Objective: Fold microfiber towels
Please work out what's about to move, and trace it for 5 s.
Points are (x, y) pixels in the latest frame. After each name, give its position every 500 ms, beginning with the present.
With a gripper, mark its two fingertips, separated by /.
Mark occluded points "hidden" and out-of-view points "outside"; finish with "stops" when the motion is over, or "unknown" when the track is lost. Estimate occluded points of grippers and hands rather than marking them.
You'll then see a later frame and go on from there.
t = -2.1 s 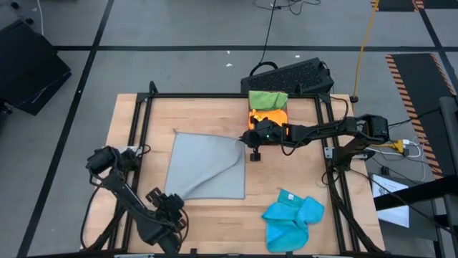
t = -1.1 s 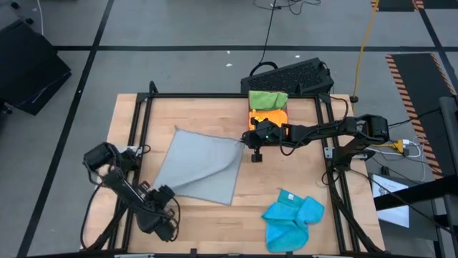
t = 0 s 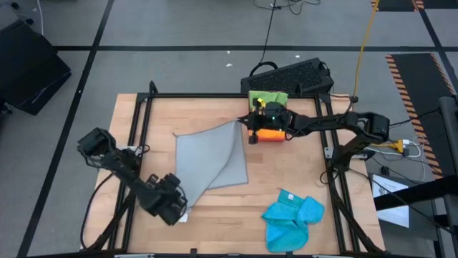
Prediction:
gray microfiber towel: (208, 162) (218, 161) (217, 161) (218, 163) stops
robot's left gripper: (169, 184)/(175, 189) (203, 183)/(207, 190) (201, 193)/(203, 202) (207, 197)/(207, 199) (210, 192)/(210, 195) (218, 176)/(220, 188) (209, 188)/(212, 197) (213, 190)/(216, 197) (220, 187)/(223, 193) (228, 187)/(229, 188) (215, 192)/(216, 193)

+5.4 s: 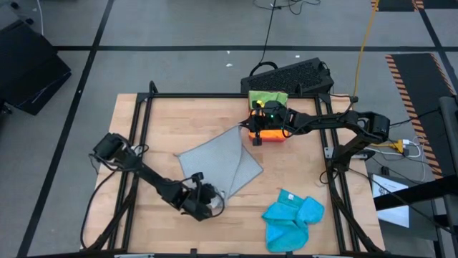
robot's left gripper: (215, 191)/(215, 193) (217, 187)/(217, 193) (223, 185)/(221, 192) (222, 191)/(222, 191) (222, 188)/(222, 188) (222, 185)/(221, 190) (222, 189)/(220, 195) (228, 182)/(227, 189) (231, 181)/(231, 185) (231, 185)/(231, 186) (211, 193)/(210, 194)

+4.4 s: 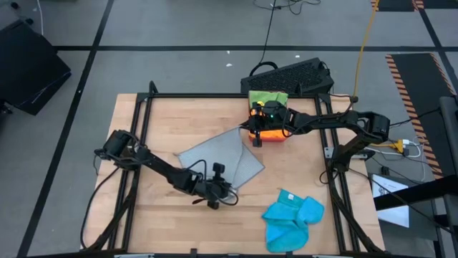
robot's left gripper: (231, 185)/(231, 185) (216, 191)/(216, 191) (193, 202)/(193, 203) (183, 202)/(183, 204) (181, 197)/(182, 206) (182, 149)/(187, 155) (177, 142)/(182, 149) (174, 149)/(177, 154) (176, 147)/(176, 147) (168, 138)/(168, 138) (166, 137)/(166, 138)
robot's right gripper: (239, 126)/(239, 126) (239, 127)/(239, 127) (239, 127)/(239, 127) (240, 128)/(240, 128) (240, 127)/(240, 127) (238, 125)/(238, 125) (238, 126)/(238, 126) (238, 127)/(238, 127) (237, 128)/(237, 127) (237, 118)/(237, 118) (237, 113)/(237, 113)

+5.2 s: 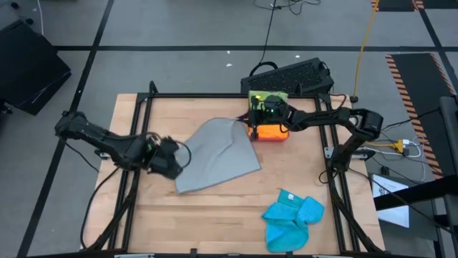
gray microfiber towel: (216, 156) (217, 169) (220, 183) (220, 173) stops
robot's left gripper: (174, 154)/(174, 154) (183, 188)/(183, 188) (171, 161)/(171, 161) (175, 153)/(175, 153) (179, 158)/(182, 163) (177, 148)/(185, 155) (174, 138)/(183, 144) (174, 138)/(180, 146) (174, 139)/(178, 147) (172, 144)/(174, 150) (166, 153)/(166, 153)
robot's right gripper: (235, 119)/(235, 119) (244, 149)/(244, 149) (247, 150)/(247, 150) (240, 134)/(240, 134) (239, 130)/(239, 130) (239, 133)/(239, 133) (239, 133)/(239, 133) (238, 135)/(238, 135) (238, 135)/(238, 135) (238, 135)/(238, 135) (238, 126)/(238, 126)

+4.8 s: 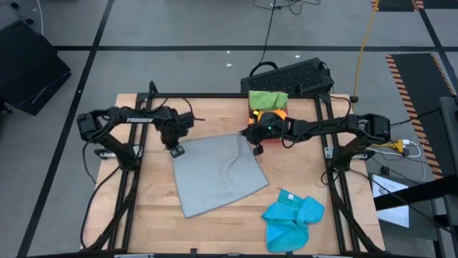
gray microfiber towel: (217, 172) (218, 171) (218, 176) (217, 183) (219, 166) (221, 168) (221, 171) (221, 173) stops
robot's left gripper: (170, 148)/(170, 149) (164, 159)/(164, 159) (166, 190)/(166, 190) (160, 169)/(160, 169) (171, 156)/(171, 156) (186, 178)/(186, 178) (188, 188)/(188, 189) (190, 199)/(190, 199) (189, 203)/(189, 203) stops
robot's right gripper: (239, 132)/(239, 132) (237, 121)/(237, 120) (234, 144)/(234, 144) (231, 140)/(231, 140) (234, 125)/(234, 124) (240, 135)/(240, 134) (245, 142)/(245, 142) (251, 152)/(251, 152) (257, 158)/(257, 158) (259, 165)/(259, 165) (262, 167)/(261, 164)

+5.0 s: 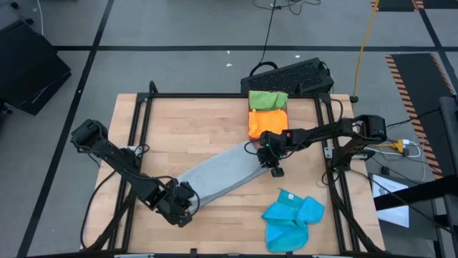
gray microfiber towel: (221, 175) (221, 175) (221, 175) (218, 179) (214, 186) (210, 192) stops
robot's left gripper: (191, 203)/(191, 205) (190, 200)/(193, 208) (197, 185)/(200, 191) (209, 183)/(212, 188) (204, 195)/(206, 198) (204, 197)/(206, 201) (215, 187)/(218, 191) (219, 178)/(222, 182) (226, 161)/(229, 165) (235, 163)/(239, 169) (233, 153)/(236, 160)
robot's right gripper: (262, 167)/(261, 164) (264, 169)/(262, 162) (262, 171)/(260, 163) (258, 170)/(257, 168) (256, 176)/(256, 175) (255, 176)/(255, 176) (256, 179)/(256, 179) (256, 172)/(257, 167) (258, 184)/(258, 179) (264, 187)/(264, 182) (272, 164)/(274, 163)

